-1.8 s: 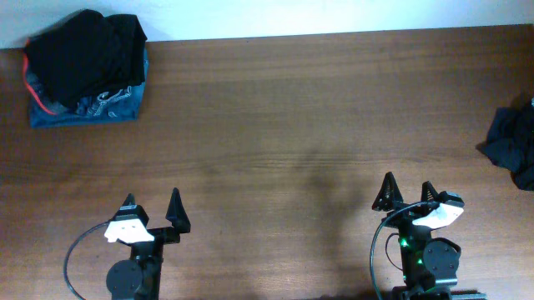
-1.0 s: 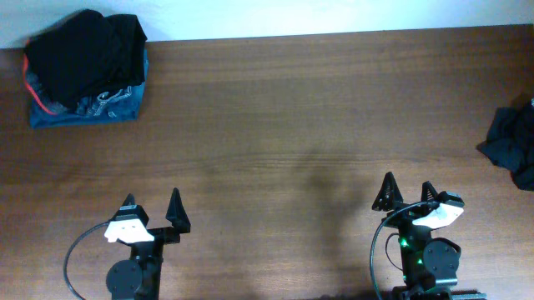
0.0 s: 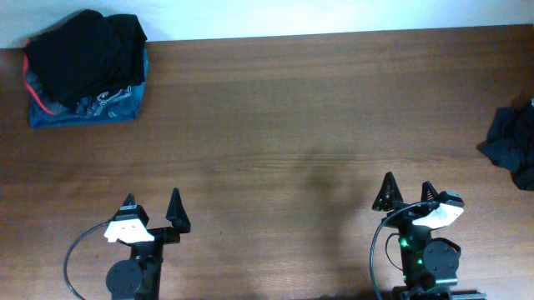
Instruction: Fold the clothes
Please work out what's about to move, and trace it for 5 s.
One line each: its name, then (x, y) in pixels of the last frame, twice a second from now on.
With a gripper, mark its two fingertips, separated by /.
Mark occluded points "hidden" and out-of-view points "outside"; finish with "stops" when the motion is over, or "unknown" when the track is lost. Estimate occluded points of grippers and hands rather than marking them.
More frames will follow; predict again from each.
robot's right gripper: (390, 174)/(425, 183) (390, 174)/(425, 183) (390, 174)/(425, 183) (390, 174)/(425, 183) (391, 173)/(426, 182) (392, 168)/(422, 173) (385, 170)/(424, 165) (451, 118)/(503, 141) (523, 101)/outside outside outside

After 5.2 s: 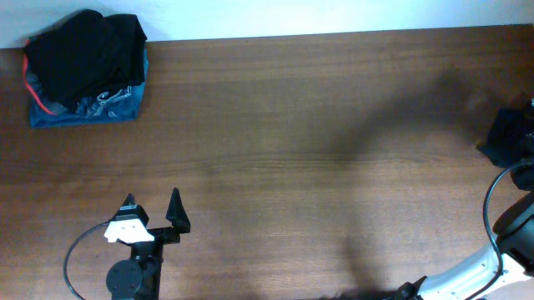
black shirt with white logo: (516, 147) (516, 147) (516, 147) (511, 146) (388, 103) (341, 101) (314, 111) stops
robot's right gripper: outside outside outside outside (406, 53)/(406, 53) (313, 58)/(331, 61) (339, 77)/(376, 85) (354, 113)/(384, 125) (335, 123)/(362, 132) (330, 128)/(352, 134) (337, 135)/(337, 135)

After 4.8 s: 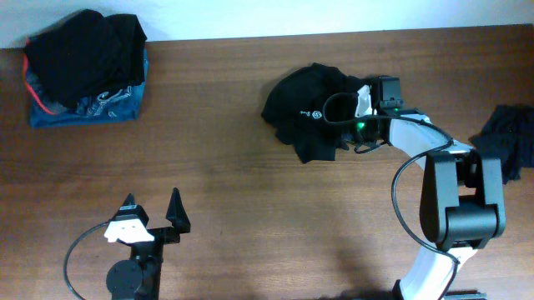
black shirt with white logo: (314, 111) (316, 109) (292, 132) (265, 146) (265, 146) (265, 146) (262, 147) (262, 147) (263, 147) (297, 150) (320, 152)
robot's right gripper: (336, 133)/(337, 133) (350, 116)/(351, 116) (279, 126)/(279, 126) (224, 145)/(258, 138) (330, 103)/(366, 115) (306, 113)/(333, 127) (289, 117)/(317, 129) (293, 115)/(322, 127) (305, 121)/(307, 122) (341, 110)/(344, 111) (369, 116)/(374, 118)

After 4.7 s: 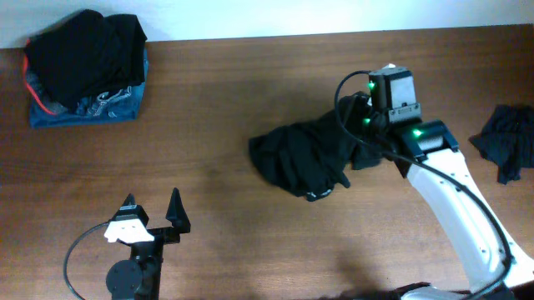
black shirt with white logo: (319, 151) (322, 153) (324, 155) (328, 155) (331, 154) stops
robot's left gripper: (131, 197)/(172, 190) (125, 199)/(167, 189) (129, 180)/(177, 186) (155, 177)/(205, 203) (189, 150)/(224, 186) (264, 171)/(294, 206) (318, 153)/(341, 189) (353, 154)/(373, 188) (347, 156)/(366, 188) (340, 151)/(360, 179) (341, 159)/(345, 165)
robot's right gripper: (356, 110)/(359, 111) (370, 116)/(375, 118) (368, 119)/(374, 121) (368, 117)/(374, 119) (369, 112)/(397, 123) (390, 109)/(428, 130) (438, 115)/(470, 144) (444, 118)/(473, 147) (443, 120)/(472, 149) stops

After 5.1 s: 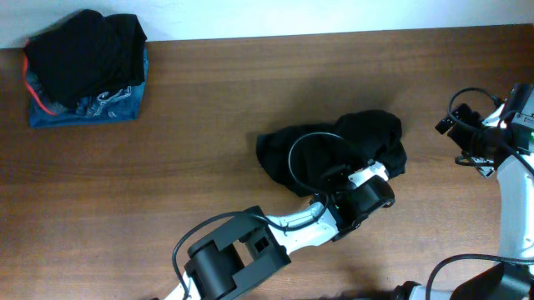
black shirt with white logo: (332, 152) (328, 153) (324, 154) (319, 155) (308, 155) (299, 154) (299, 154) (298, 154) (296, 153) (281, 146) (268, 139)
robot's left gripper: (340, 159)/(343, 162) (348, 170)/(348, 171) (337, 159)/(338, 161) (291, 128)/(295, 131) (264, 121)/(277, 132) (256, 137)/(271, 148) (271, 135)/(288, 150) (266, 143)/(274, 150) (249, 135)/(249, 135) (205, 114)/(205, 114) (195, 69)/(197, 69)
robot's right gripper: (441, 122)/(471, 152) (441, 124)/(470, 153) (439, 125)/(469, 155) (419, 125)/(450, 151) (358, 141)/(392, 156) (334, 142)/(364, 155) (324, 140)/(355, 151) (325, 140)/(357, 151) (330, 141)/(363, 152) (332, 143)/(365, 154) (332, 147)/(365, 157)

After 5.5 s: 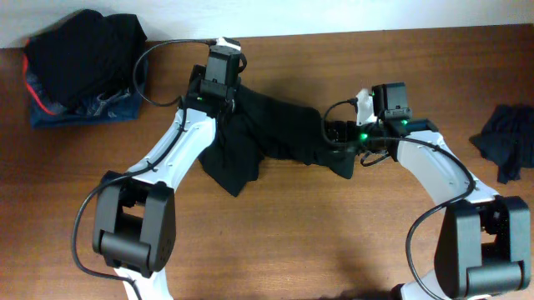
black shirt with white logo: (267, 137) (267, 137) (267, 135) (274, 131) (283, 126) (292, 121) stops
robot's left gripper: (207, 71)/(208, 71) (208, 72)/(208, 72) (208, 74)/(208, 74) (209, 81)/(209, 81) (215, 78)/(215, 78) (178, 66)/(194, 69) (215, 88)/(246, 107) (249, 114)/(281, 134) (255, 123)/(286, 143) (268, 136)/(292, 152) (258, 132)/(283, 147)
robot's right gripper: (325, 138)/(358, 139) (313, 149)/(340, 137) (324, 145)/(336, 139) (335, 116)/(338, 115) (382, 88)/(385, 88) (416, 92)/(436, 97) (383, 114)/(421, 118) (343, 123)/(376, 129) (343, 131)/(370, 135) stops

